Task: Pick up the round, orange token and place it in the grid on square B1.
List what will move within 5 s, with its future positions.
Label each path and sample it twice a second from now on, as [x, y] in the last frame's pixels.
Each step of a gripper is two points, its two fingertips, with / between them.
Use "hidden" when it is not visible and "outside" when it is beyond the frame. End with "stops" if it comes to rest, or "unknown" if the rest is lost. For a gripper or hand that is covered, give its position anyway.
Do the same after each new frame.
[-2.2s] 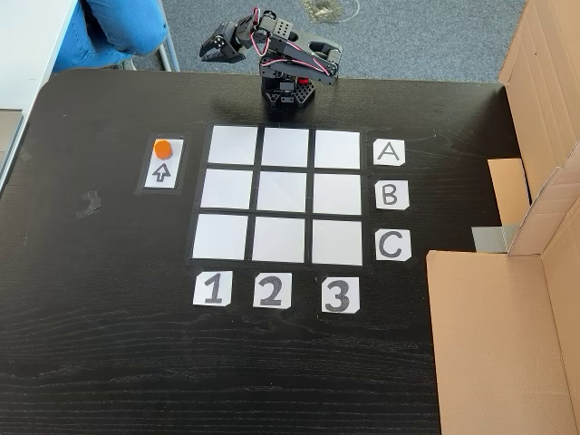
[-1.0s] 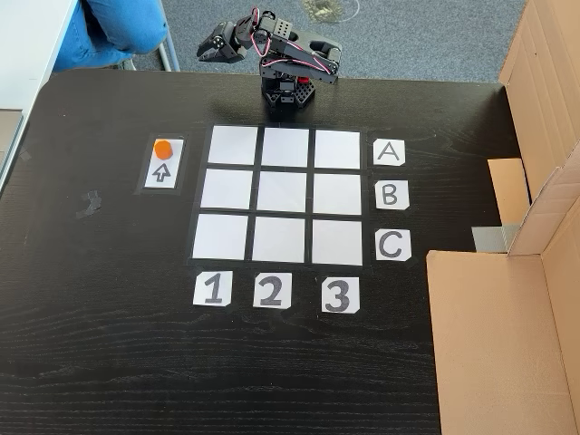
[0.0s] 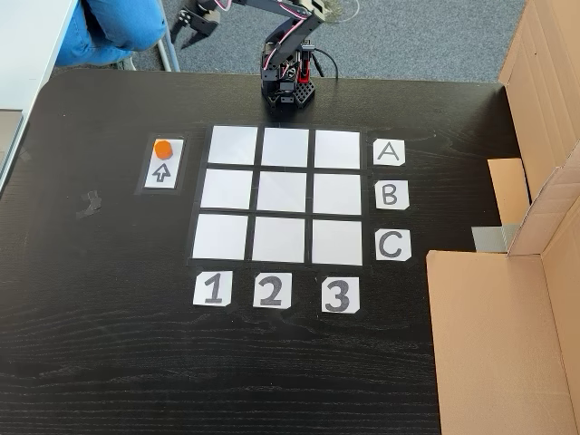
gripper: [179, 49]/[179, 46] [161, 58]/[159, 33] [155, 72]/[138, 34] [170, 91]/[150, 56] [182, 114]/[155, 84] [178, 129]/[146, 101] [181, 138]/[147, 112] [179, 138]/[146, 112] [175, 138]/[144, 111] [177, 147]/[164, 137] [177, 147]/[170, 142]

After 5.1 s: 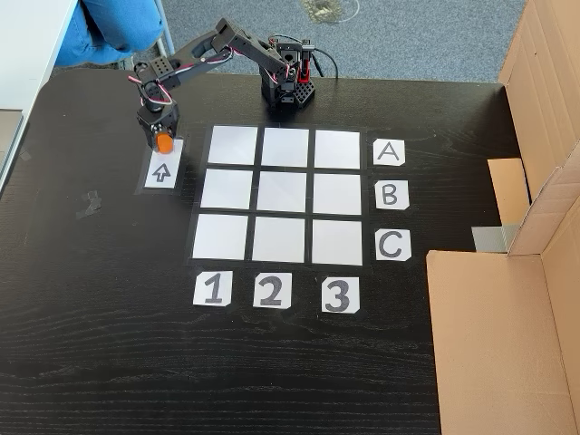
round orange token: [164, 142] [155, 114] [175, 117] [203, 139] [216, 159] [220, 173] [223, 179] [222, 185] stops
gripper: [174, 145]/[168, 139] [159, 111]/[152, 104] [185, 116]/[176, 111] [211, 139]/[201, 136] [225, 159]/[215, 157] [229, 171]/[218, 170] [232, 177]/[222, 176] [233, 175]/[197, 171] [212, 152]/[160, 137] [150, 42]/outside outside

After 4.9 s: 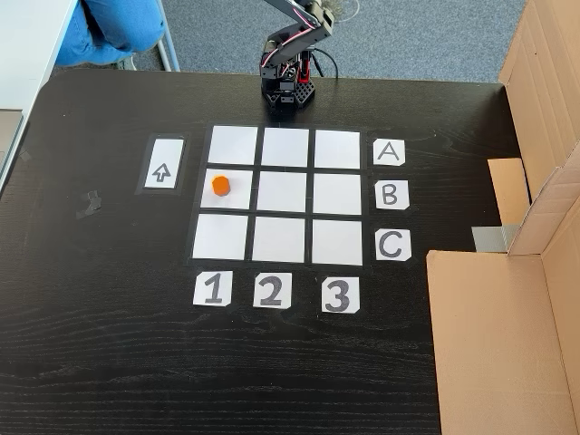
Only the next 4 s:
gripper: outside [192, 46]/[193, 46] [199, 57]/[199, 57] stops

